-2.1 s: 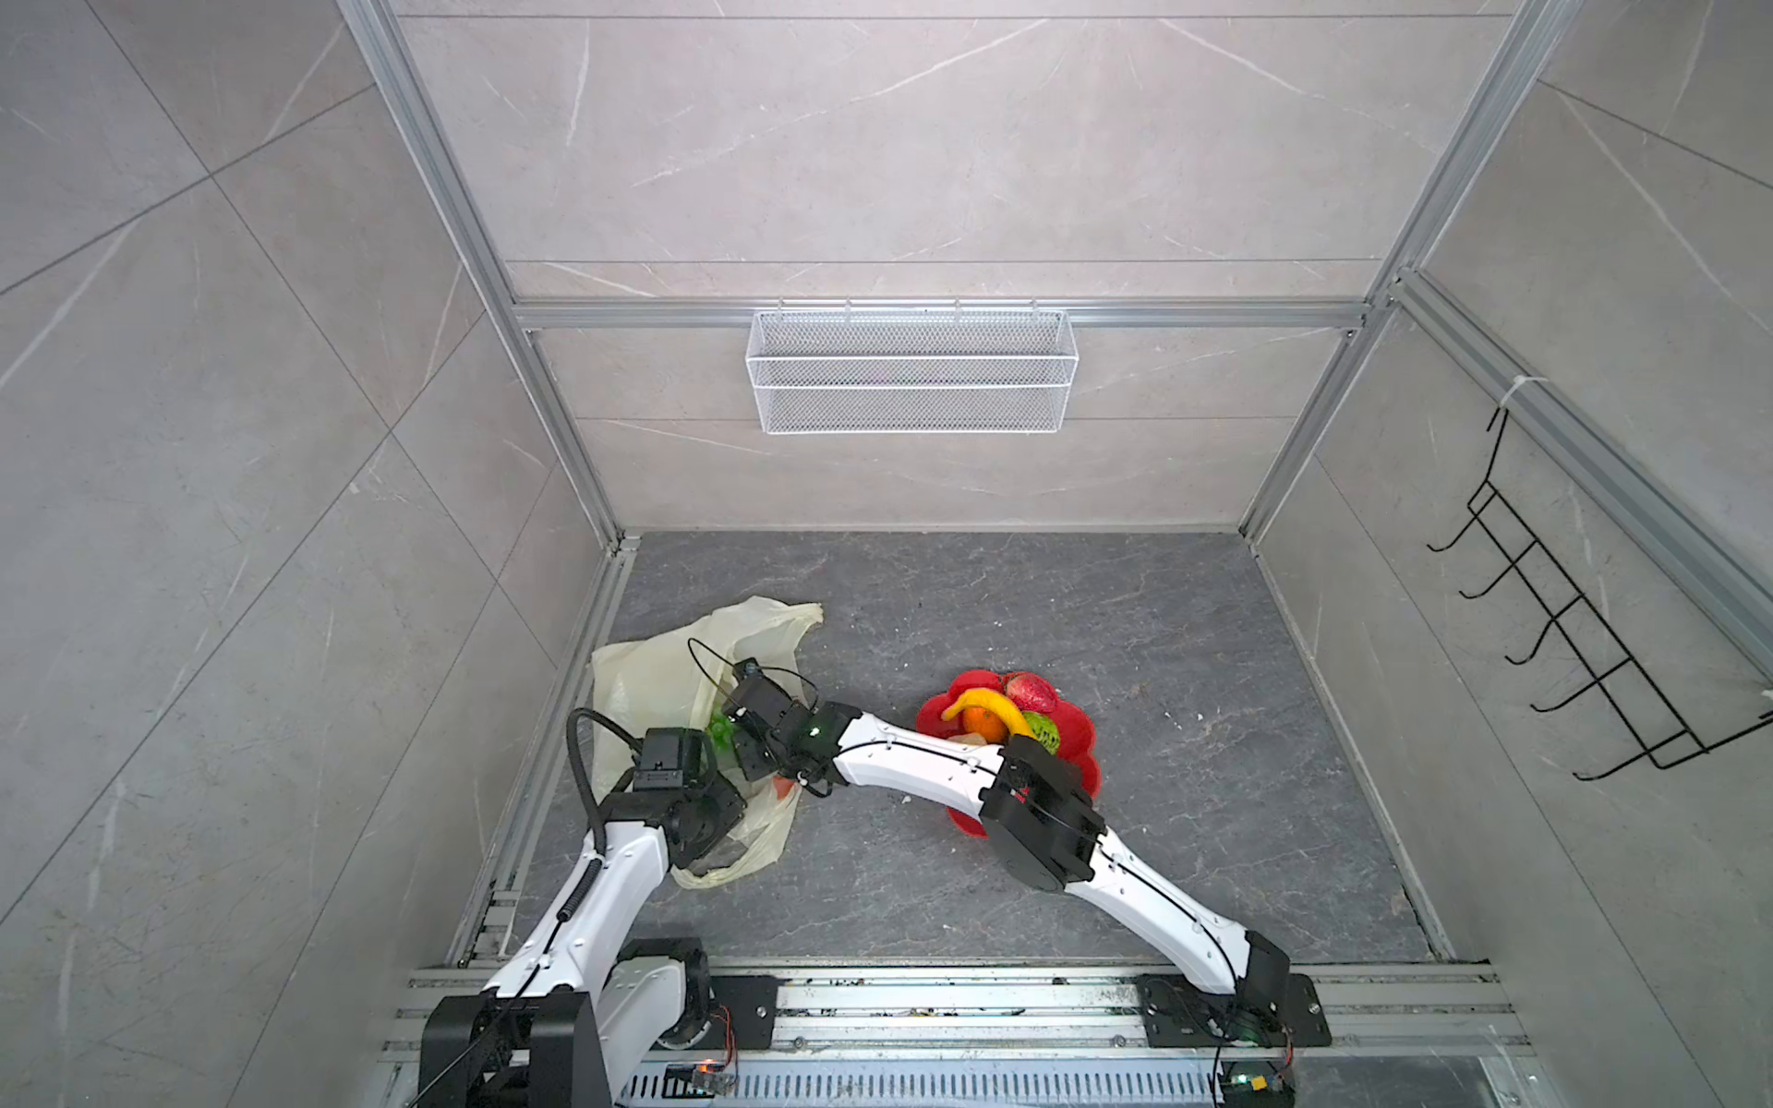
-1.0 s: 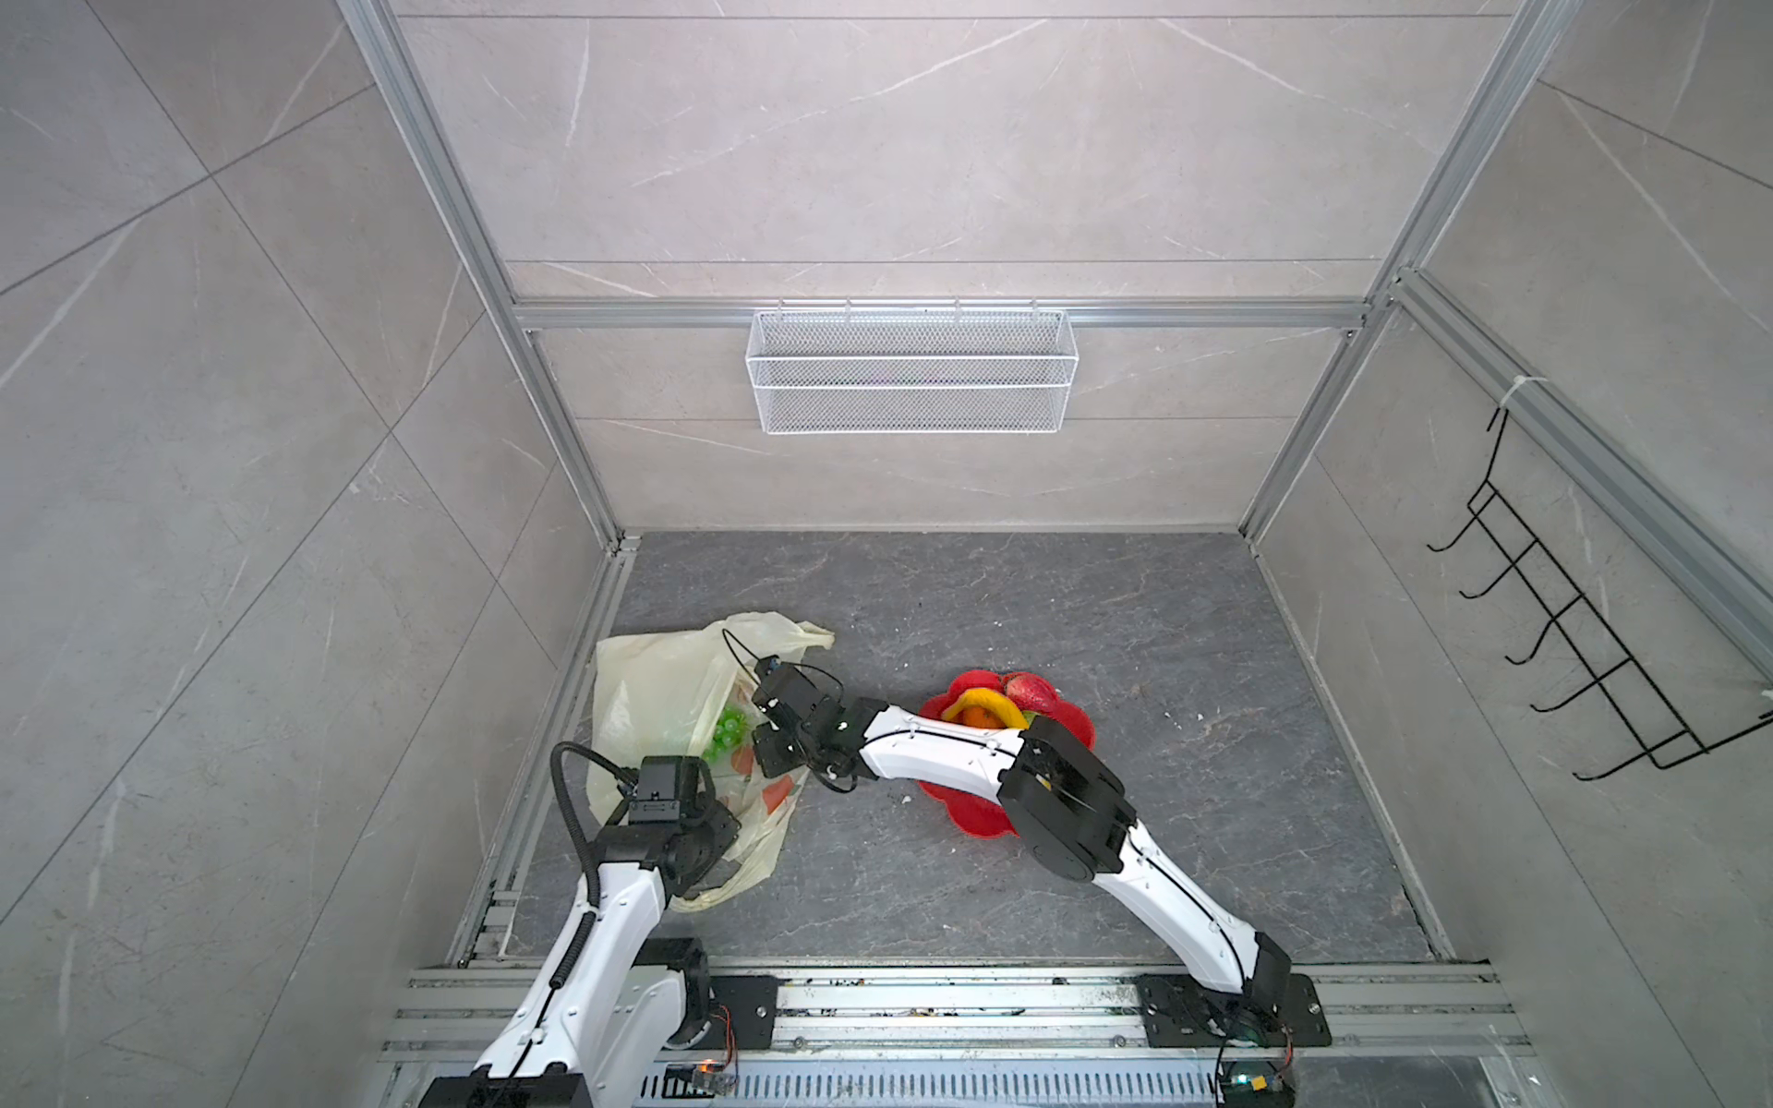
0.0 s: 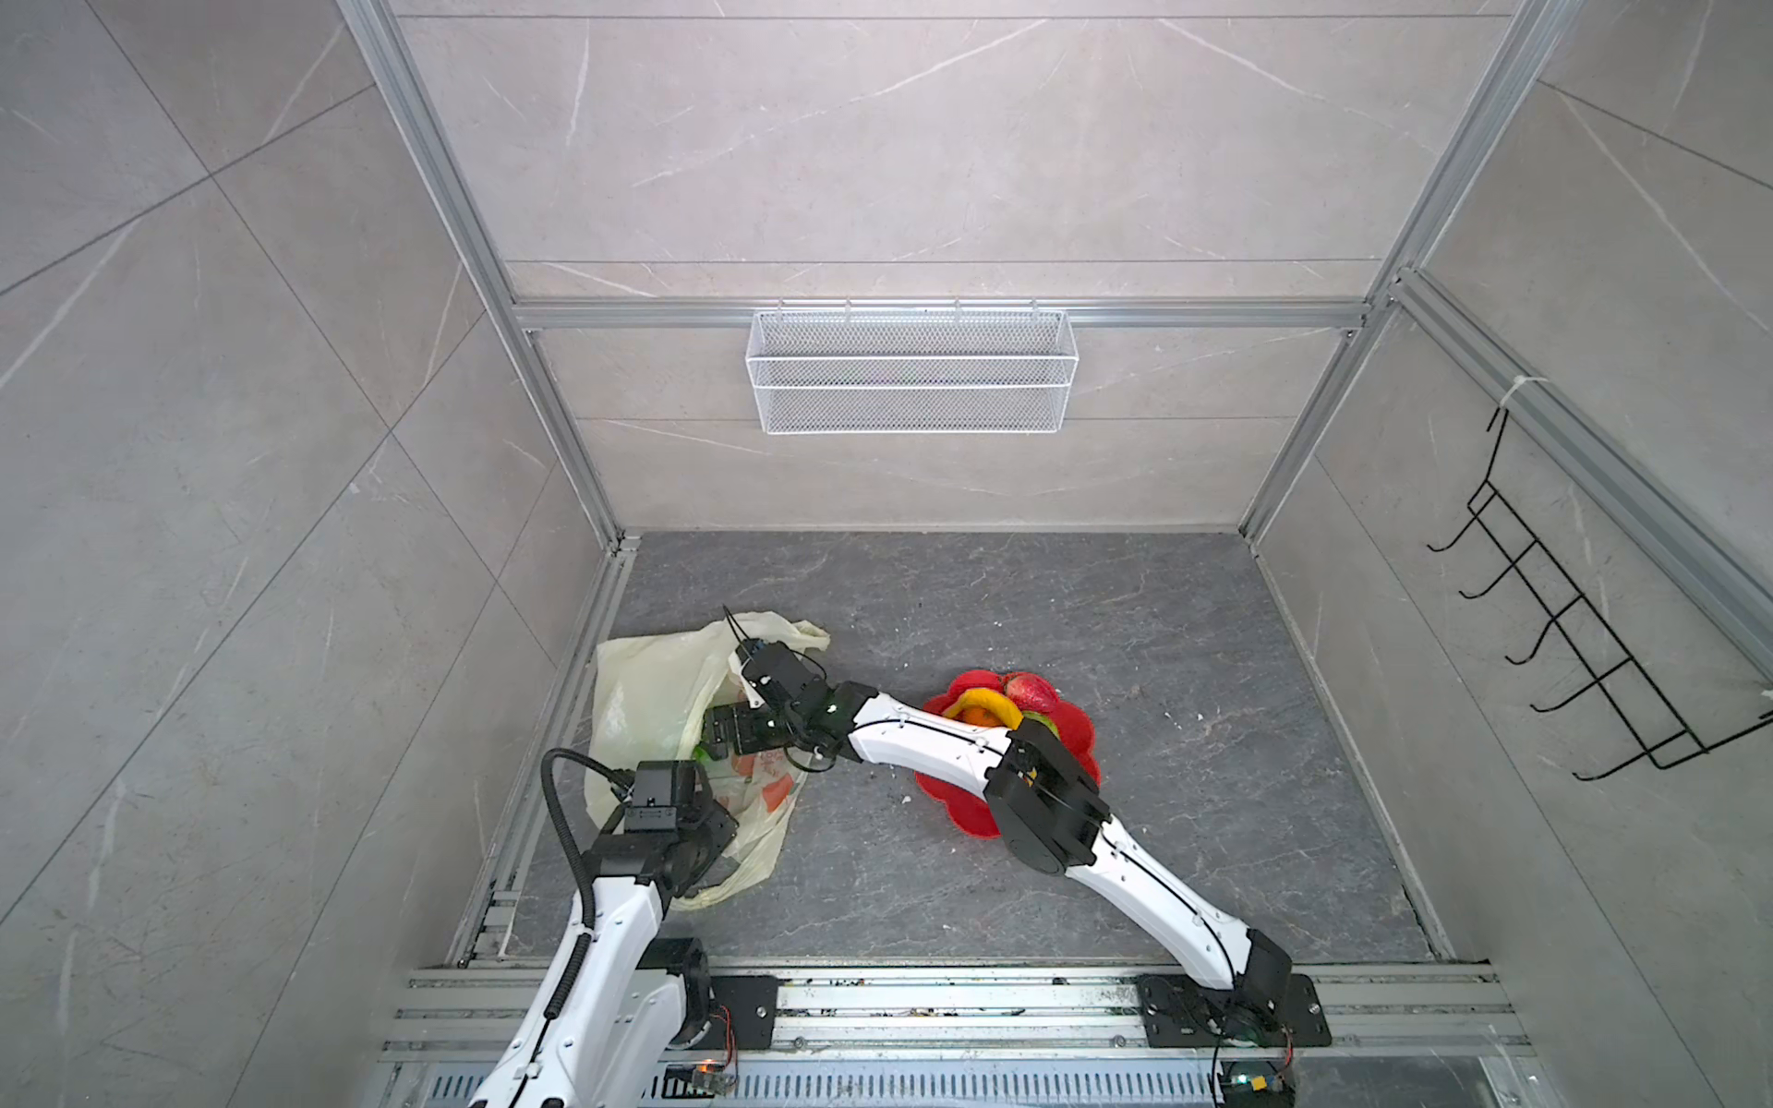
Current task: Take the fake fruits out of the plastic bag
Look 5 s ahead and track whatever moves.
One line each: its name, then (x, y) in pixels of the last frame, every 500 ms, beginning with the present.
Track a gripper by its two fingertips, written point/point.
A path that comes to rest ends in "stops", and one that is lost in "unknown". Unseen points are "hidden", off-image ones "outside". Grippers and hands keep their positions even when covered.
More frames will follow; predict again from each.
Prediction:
pale yellow plastic bag: (701, 748) (695, 751) (693, 751) (718, 735) (737, 719) stops
green grape bunch: (715, 742) (709, 742) (712, 740) (738, 732) (831, 695) (925, 691) (951, 724) (954, 753) (957, 762) (961, 771) (968, 777)
left gripper: (718, 837)/(706, 850) (718, 837)/(706, 850) (718, 837)/(706, 850) (721, 813)/(710, 827) (725, 792)/(714, 806) stops
right gripper: (704, 717)/(709, 751) (695, 706)/(698, 740) (718, 723)/(720, 751) (757, 721)/(760, 741) (856, 687)/(857, 704) (950, 681)/(951, 698) (970, 710)/(973, 727) (966, 737)/(968, 753) (974, 749)/(977, 765) (982, 762)/(985, 776) (979, 753)/(988, 776)

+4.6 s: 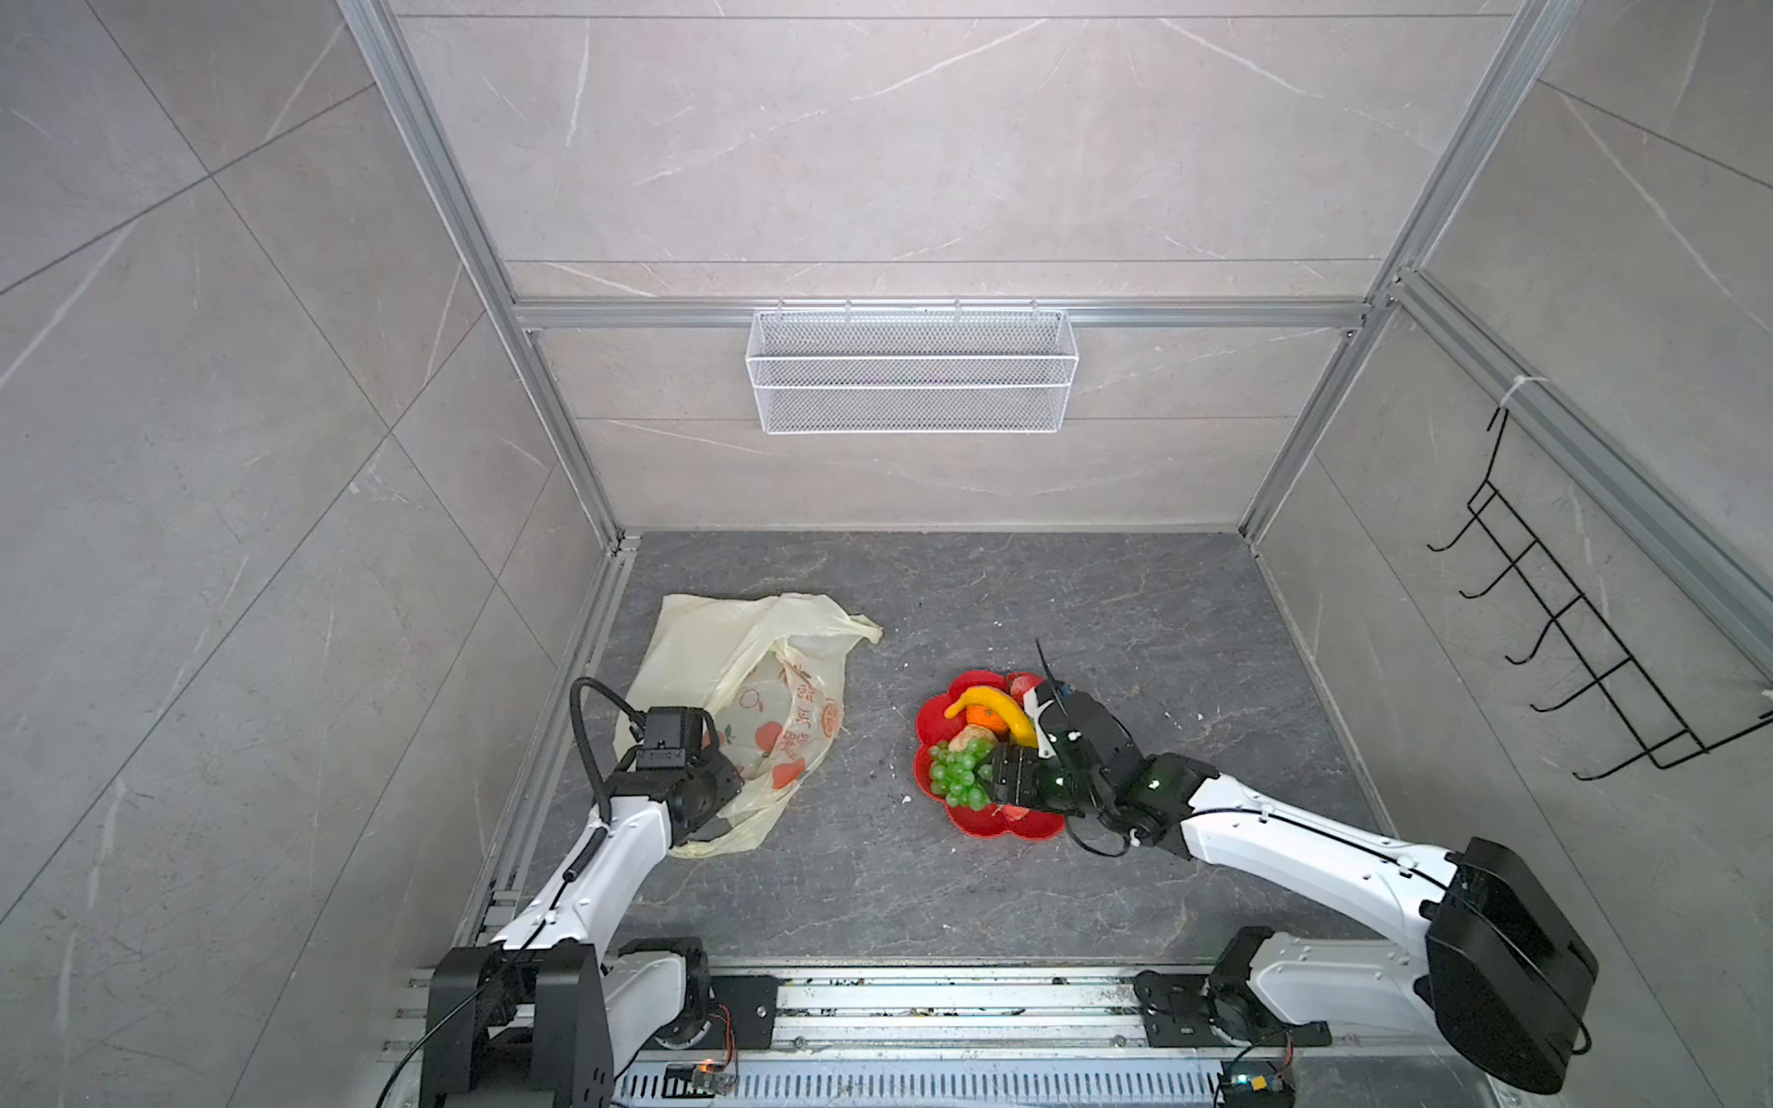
pale yellow plastic bag: (743, 712) (743, 712) (743, 712) (745, 712) (778, 677) (870, 607) (936, 562) (941, 567) stops
green grape bunch: (961, 773) (970, 778) (981, 784) (997, 803) (997, 803) (997, 803) (996, 803) (993, 802) (990, 801) (956, 808) (939, 812)
red flower-shaped fruit bowl: (1008, 753) (1008, 753) (1008, 753) (1008, 753) (1008, 753) (1008, 753) (1007, 753) (1004, 753) (1001, 753) (956, 759) (934, 762)
left gripper: (726, 784)/(715, 798) (726, 784)/(715, 798) (726, 784)/(715, 798) (729, 784)/(718, 798) (765, 742)/(757, 756) (838, 642)/(833, 656) (873, 594)/(872, 612) (839, 646)/(843, 674) (805, 699)/(815, 736) (792, 720)/(802, 759) (780, 697)/(790, 733)
right gripper: (983, 765)/(986, 778) (978, 751)/(989, 776) (975, 734)/(994, 765) (992, 729)/(1011, 759) (1038, 726)/(1050, 764) (1074, 740)/(1077, 776) (1092, 752)/(1088, 784) (1085, 754)/(1080, 785) (1079, 756)/(1071, 786) (1037, 745)/(1032, 776) (1063, 713)/(1060, 747)

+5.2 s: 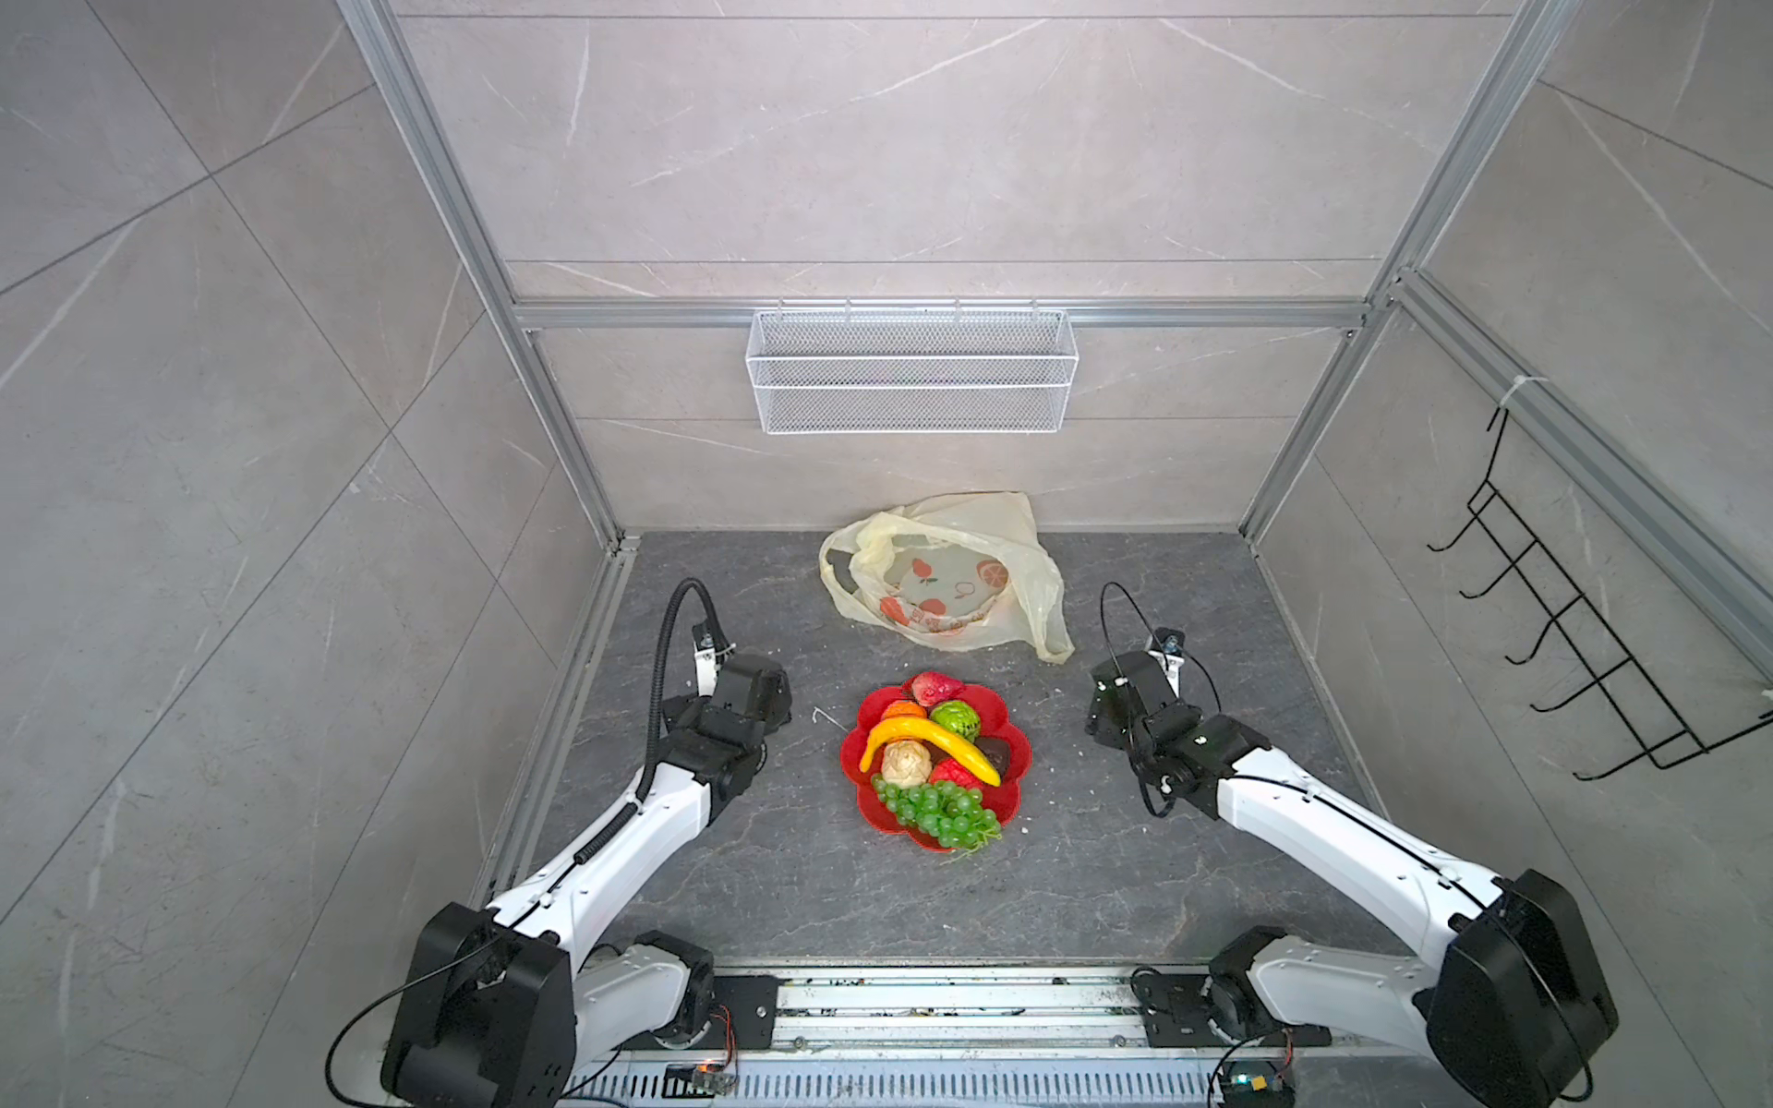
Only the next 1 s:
left gripper: (773, 679)/(784, 712) (657, 709)/(695, 712) (673, 701)/(720, 698)
right gripper: (1094, 695)/(1091, 731) (1114, 692)/(1147, 690) (1127, 687)/(1169, 690)

